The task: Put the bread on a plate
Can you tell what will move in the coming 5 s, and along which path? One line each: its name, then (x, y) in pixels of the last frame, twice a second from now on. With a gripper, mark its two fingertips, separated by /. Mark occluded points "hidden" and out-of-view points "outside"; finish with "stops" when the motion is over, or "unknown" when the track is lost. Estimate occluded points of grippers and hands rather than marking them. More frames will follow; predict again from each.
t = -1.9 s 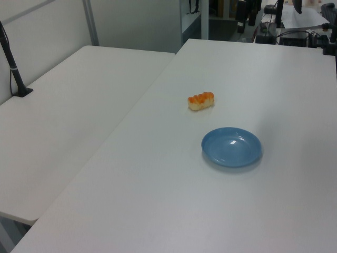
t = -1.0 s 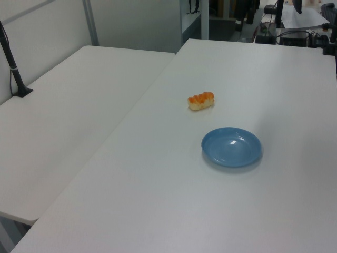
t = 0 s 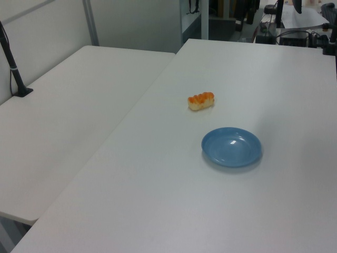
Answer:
gripper: (249, 24)/(238, 31) (248, 25)/(238, 32) (246, 28)/(235, 35) (244, 29)/(233, 36) (243, 31)/(233, 39) (232, 39)/(230, 50) (219, 56)/(226, 68) (208, 72)/(218, 84) (202, 85)/(212, 96) (197, 93)/(207, 105) (198, 99)/(201, 105)

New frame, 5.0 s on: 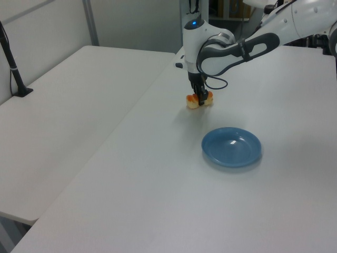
orange-topped bread roll: (200, 100) (201, 87) (218, 60) (232, 68) (238, 104) (234, 128) (232, 135) (229, 143) stops
gripper: (198, 99)/(202, 105) (198, 87)/(201, 92) (214, 61)/(216, 65) (231, 64)/(230, 69) (239, 103)/(238, 109) (233, 129)/(232, 135) (232, 130)/(229, 141) (233, 126)/(227, 142) (230, 106)/(222, 122) (238, 56)/(228, 69) (257, 25)/(249, 37)

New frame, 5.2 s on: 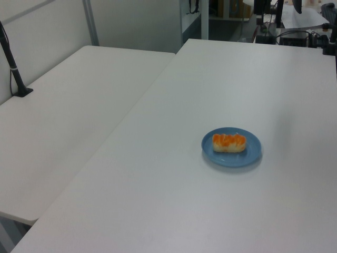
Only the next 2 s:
gripper: (267, 13)/(260, 24) (272, 7)/(263, 18) (273, 4)/(262, 13) (267, 7)/(257, 14) (253, 19)/(243, 26)

